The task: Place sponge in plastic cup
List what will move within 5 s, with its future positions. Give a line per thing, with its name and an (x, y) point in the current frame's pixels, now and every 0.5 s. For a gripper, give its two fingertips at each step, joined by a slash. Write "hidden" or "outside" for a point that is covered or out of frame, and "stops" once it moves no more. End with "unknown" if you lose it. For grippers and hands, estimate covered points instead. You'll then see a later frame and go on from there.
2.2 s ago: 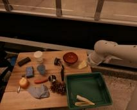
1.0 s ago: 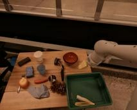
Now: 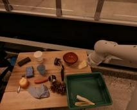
robot's right gripper: (80, 68)/(93, 66) (74, 68)/(86, 64) (59, 67)/(71, 63) (48, 67)/(60, 62) (48, 67)/(59, 62) (37, 65)/(49, 58) (25, 67)/(37, 59) (18, 68)/(29, 60) (16, 68)/(27, 60) (20, 69)/(31, 62) (24, 70)/(34, 64)

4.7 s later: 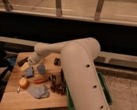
robot's right gripper: (23, 69)/(33, 63) (24, 69)/(34, 64) (22, 69)/(32, 63) (23, 69)/(33, 63) (24, 69)/(35, 63) (24, 69)/(34, 64) (24, 71)/(34, 66) (26, 72)/(36, 66) (25, 72)/(35, 67) (25, 73)/(34, 68) (29, 72)/(32, 70)

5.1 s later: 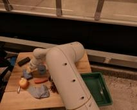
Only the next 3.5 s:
blue sponge: (27, 74) (27, 73) (25, 68) (29, 65) (36, 62) (41, 65) (41, 66) (41, 67)
robot's right gripper: (30, 71)/(31, 70) (29, 70)/(30, 69) (27, 65)/(27, 65) (29, 57)/(30, 57) (39, 58)/(40, 58) (45, 62)/(46, 62) (42, 64)/(47, 62) (40, 64)/(48, 62)

